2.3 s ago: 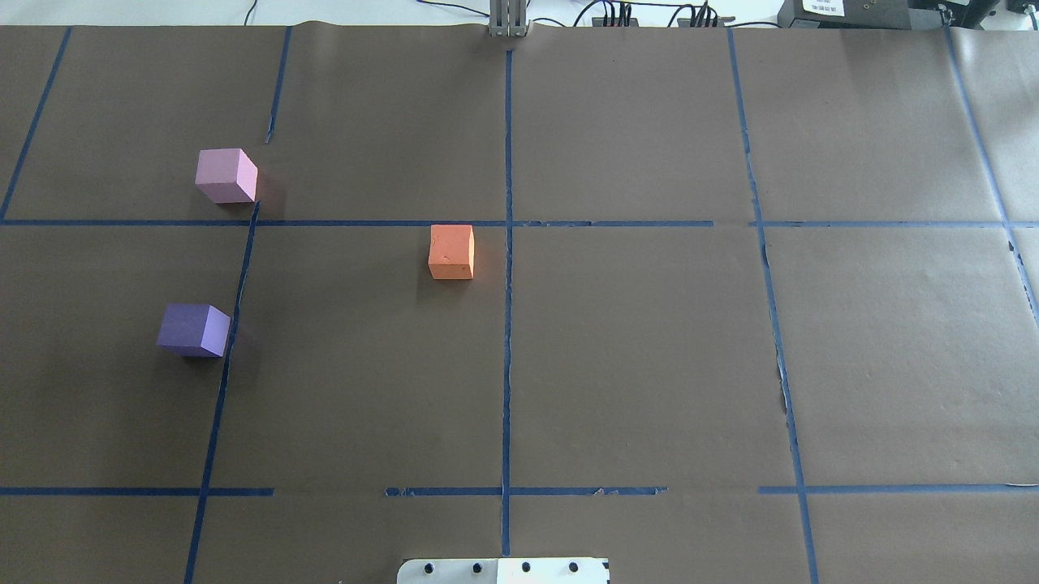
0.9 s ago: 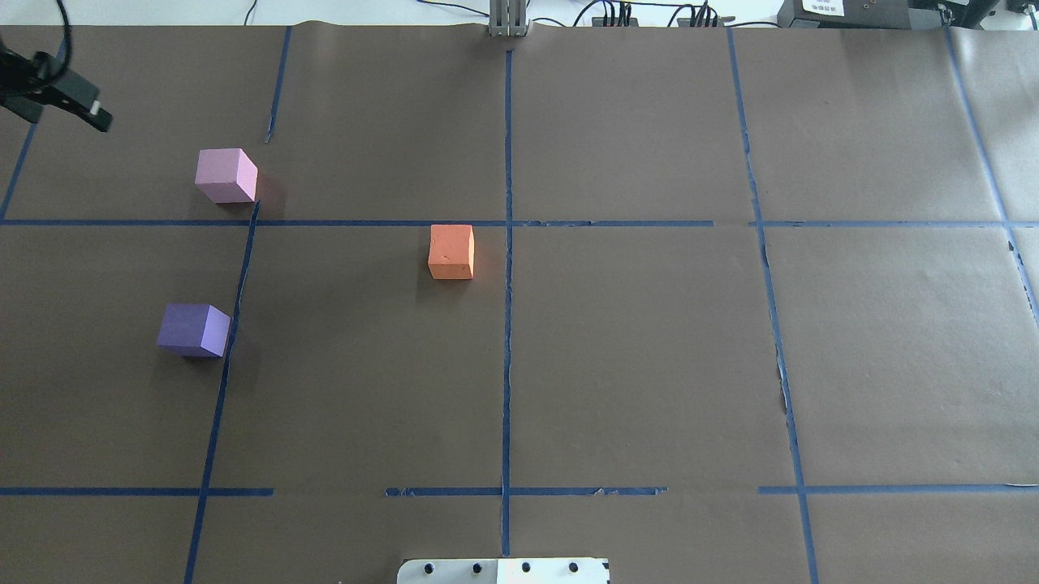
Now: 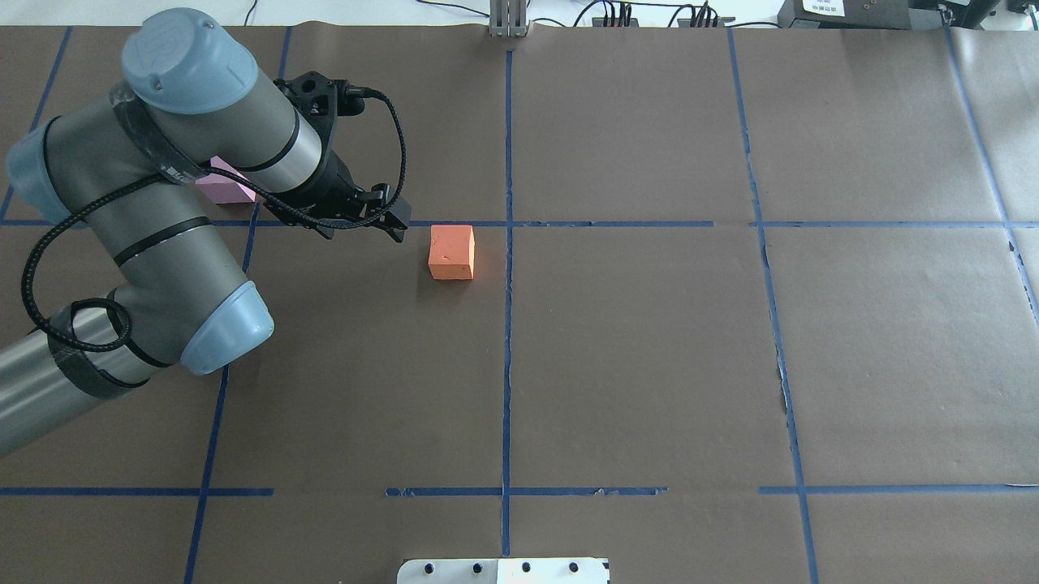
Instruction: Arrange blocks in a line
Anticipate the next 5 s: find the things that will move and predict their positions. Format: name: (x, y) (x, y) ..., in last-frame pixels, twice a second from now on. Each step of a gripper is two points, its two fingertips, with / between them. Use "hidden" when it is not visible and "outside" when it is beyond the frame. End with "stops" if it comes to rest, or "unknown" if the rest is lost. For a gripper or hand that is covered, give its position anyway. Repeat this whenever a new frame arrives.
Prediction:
orange block: (451, 253) (451, 253) (451, 253) (451, 253) (451, 253) (451, 253) (454, 253) (447, 241) (368, 227) (263, 213) (231, 223)
robot's left gripper: (335, 232)/(399, 235) (376, 236)/(439, 238) (409, 233)/(471, 235) (416, 236)/(476, 240) (419, 251)/(478, 254) (424, 257)/(482, 258) (428, 256)/(480, 257) (436, 241)/(469, 242) (346, 239)/(383, 237) (243, 215)/(279, 216) (193, 219)/(228, 223)

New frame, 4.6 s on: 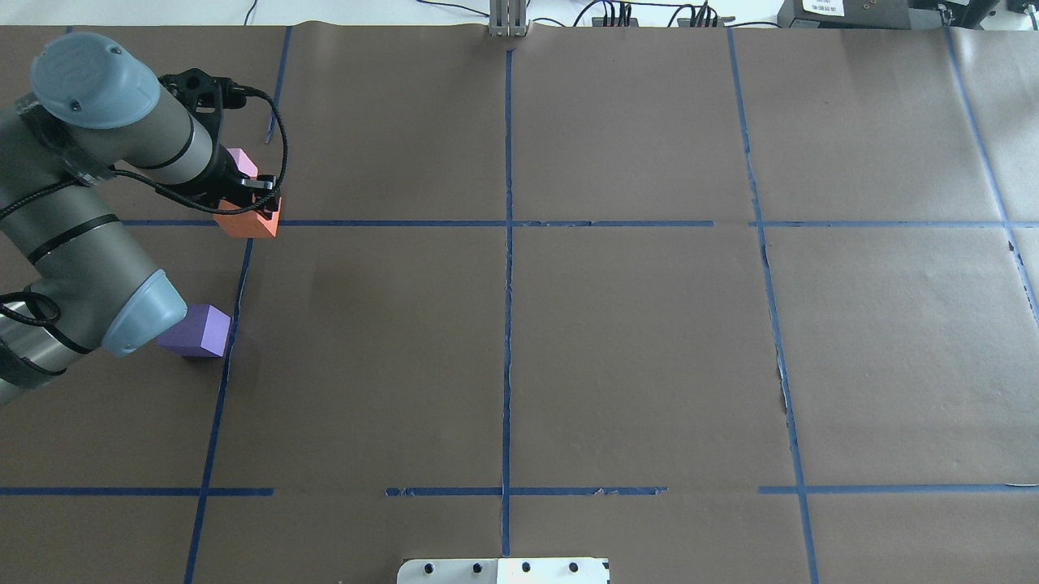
orange block: (248, 211) (228, 225) (208, 240) (202, 247) (209, 256) (214, 264) stops
robot's left gripper: (232, 212)/(268, 214) (189, 221)/(224, 225) (186, 239)/(220, 242) (186, 249)/(219, 253) (194, 259)/(227, 262) (178, 255)/(234, 260) (165, 230)/(225, 234) (109, 163)/(175, 170) outside/(31, 127) outside outside

